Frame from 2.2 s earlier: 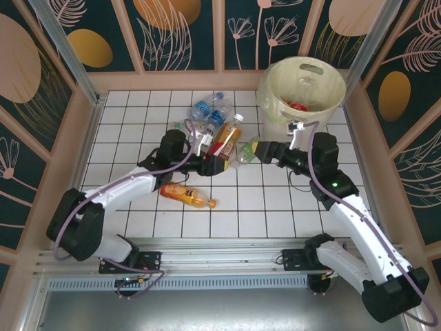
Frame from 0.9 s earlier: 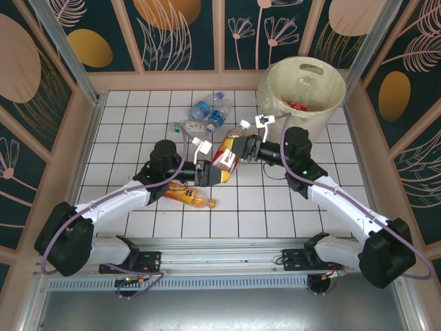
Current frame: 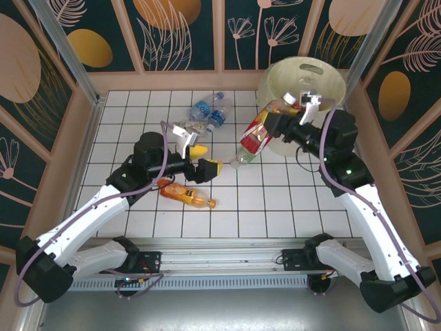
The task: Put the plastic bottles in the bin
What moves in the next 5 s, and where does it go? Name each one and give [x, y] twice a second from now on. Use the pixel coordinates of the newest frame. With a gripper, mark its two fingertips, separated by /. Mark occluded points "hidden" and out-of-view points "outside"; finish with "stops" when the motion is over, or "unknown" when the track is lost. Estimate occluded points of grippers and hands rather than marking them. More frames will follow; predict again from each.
red and gold label tea bottle: [265, 126] [296, 74] [308, 73] [303, 89] [295, 96] stops
green label clear bottle: [248, 152] [248, 152] [248, 152] [248, 152] [248, 152] [248, 152] [248, 152] [249, 152] [248, 146] [248, 139] [251, 141]
robot's left gripper: [208, 150]/[222, 163] [197, 147]/[214, 163] [197, 147]/[214, 162] [197, 147]/[215, 162] [202, 151]/[220, 161] [212, 151]/[230, 158] [232, 144]/[249, 154] [237, 151]/[251, 161] [240, 157]/[249, 163] [242, 146]/[251, 150] [247, 149]/[255, 152]
robot's right gripper: [265, 113]/[277, 111] [294, 63]/[313, 64] [311, 54]/[329, 58] [297, 77]/[312, 81] [302, 78]/[322, 86] [305, 91]/[326, 98] [298, 114]/[318, 118] [294, 117]/[315, 120] [293, 119]/[313, 123] [273, 131]/[288, 140] [250, 128]/[266, 138]

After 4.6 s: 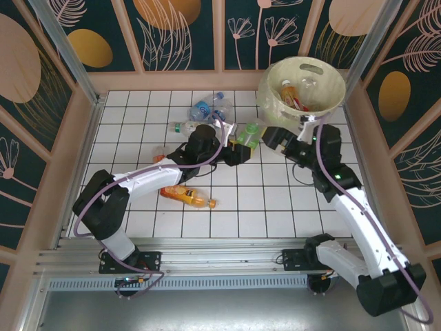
green label clear bottle: [249, 139] [251, 141] [252, 141] [278, 115] [303, 76] [311, 81] [315, 100] [316, 107] hidden hidden [315, 108]
orange juice bottle: [187, 195] [187, 195] [187, 195] [187, 195] [187, 195] [187, 195] [187, 195] [187, 195] [187, 194] [192, 190] [202, 182]
robot's left gripper: [244, 146]/[252, 150] [247, 149]/[255, 152] [246, 149]/[256, 154] [222, 146]/[241, 152] [189, 174]/[210, 174] [178, 190]/[195, 188] [171, 196]/[190, 188] [170, 193]/[191, 184] [169, 197]/[190, 188] [177, 188]/[195, 181] [191, 177]/[207, 172]
robot's right gripper: [264, 132]/[279, 140] [249, 127]/[264, 136] [250, 125]/[259, 131] [267, 109]/[278, 113] [306, 54]/[322, 57] [310, 57]/[324, 61] [307, 67]/[329, 74] [301, 68]/[326, 73] [268, 97]/[290, 95] [254, 123]/[275, 119] [253, 132]/[273, 130]

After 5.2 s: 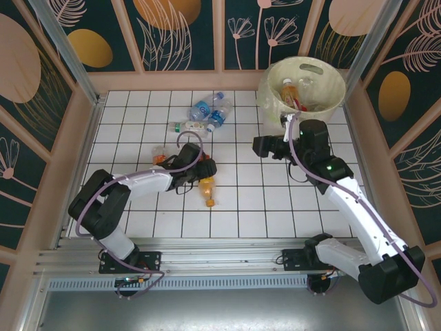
orange juice bottle: [205, 179] [218, 179] [221, 174] [225, 169] [228, 164] [231, 161] [243, 147] [268, 109] [299, 61] [317, 60] [318, 78]
robot's left gripper: [196, 171]/[212, 167] [207, 165]/[224, 163] [213, 164]/[225, 163] [223, 152]/[234, 149] [225, 149]/[235, 146] [224, 149]/[235, 144] [216, 130]/[233, 125] [197, 127]/[217, 131] [194, 138]/[213, 149] [189, 139]/[210, 149] [189, 141]/[210, 150]
robot's right gripper: [254, 140]/[273, 138] [256, 152]/[275, 151] [256, 161]/[274, 161] [237, 177]/[252, 178] [220, 177]/[233, 178] [220, 173]/[228, 175] [227, 167]/[236, 168] [251, 125]/[262, 125] [287, 66]/[301, 67] [305, 72]/[319, 75] [302, 94]/[317, 98]

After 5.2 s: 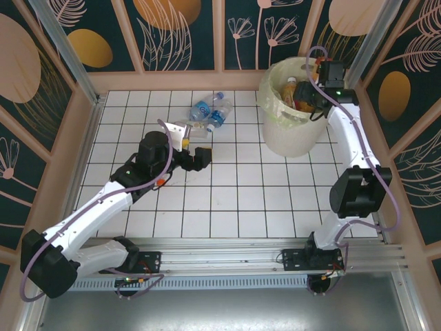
orange juice bottle: [314, 85] [318, 102] [319, 106] [320, 107] [320, 107] [320, 107] [320, 107] [320, 107] [320, 107] [320, 107] hidden
small clear bottle with orange cap: [160, 165] [160, 165] [160, 165] [162, 165] [172, 162] [181, 159] [214, 159] [218, 159] [220, 158] [239, 136] [281, 93]
robot's left gripper: [189, 142]/[210, 149] [176, 146]/[200, 148] [148, 154]/[171, 148] [148, 164]/[168, 158] [158, 164]/[172, 160] [178, 158]/[188, 155] [212, 154]/[218, 156] [218, 153]/[223, 156] [218, 152]/[224, 156] [209, 148]/[221, 156] [201, 146]/[215, 159]
robot's right gripper: [301, 93]/[319, 98] [308, 77]/[329, 84] [277, 99]/[295, 99] [240, 145]/[253, 141] [241, 143]/[255, 141] [236, 142]/[248, 145] [220, 143]/[230, 146] [210, 144]/[221, 146] [212, 143]/[220, 145] [228, 128]/[238, 129] [273, 76]/[289, 76]

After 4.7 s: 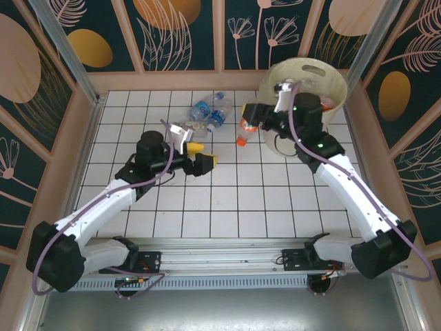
small clear bottle with orange cap: [251, 121] [302, 75] [322, 91] [317, 99] [311, 106] [311, 108] stops
robot's left gripper: [204, 147]/[217, 158] [202, 146]/[215, 159] [202, 147]/[215, 159] [201, 148]/[216, 158] [196, 144]/[214, 150] [199, 136]/[219, 139] [208, 122]/[227, 126] [208, 118]/[227, 123] [211, 115]/[228, 121] [215, 118]/[230, 123] [219, 123]/[230, 127]
robot's right gripper: [244, 108]/[256, 108] [294, 60]/[312, 62] [317, 76]/[333, 81] [310, 84]/[324, 90] [306, 82]/[322, 91] [321, 73]/[341, 80] [298, 101]/[317, 102] [287, 121]/[305, 119] [274, 142]/[289, 139] stops

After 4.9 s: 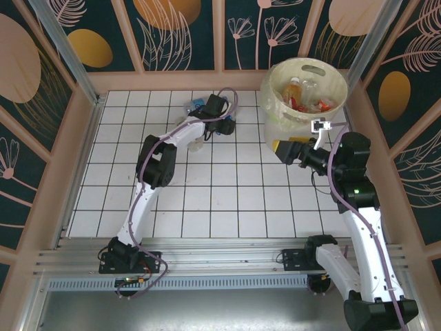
blue label bottle with white cap: [225, 119] [228, 120] [224, 131] [226, 148] [231, 154] [233, 154] [266, 119] [290, 82] [301, 66] [291, 77] [289, 81]
robot's left gripper: [218, 123]/[230, 127] [221, 126]/[232, 128] [218, 144]/[227, 144] [222, 162]/[229, 163] [226, 165]/[233, 166] [220, 162]/[234, 165] [202, 156]/[221, 163] [192, 154]/[213, 160] [190, 156]/[212, 161] [185, 155]/[209, 158] [174, 151]/[198, 150]
robot's right gripper: [274, 142]/[289, 140] [271, 146]/[284, 147] [251, 151]/[263, 157] [232, 145]/[245, 153] [225, 143]/[232, 148] [227, 142]/[235, 145] [262, 106]/[273, 108] [287, 69]/[303, 70] [298, 53]/[314, 56] [285, 65]/[299, 70] [288, 67]/[306, 77]

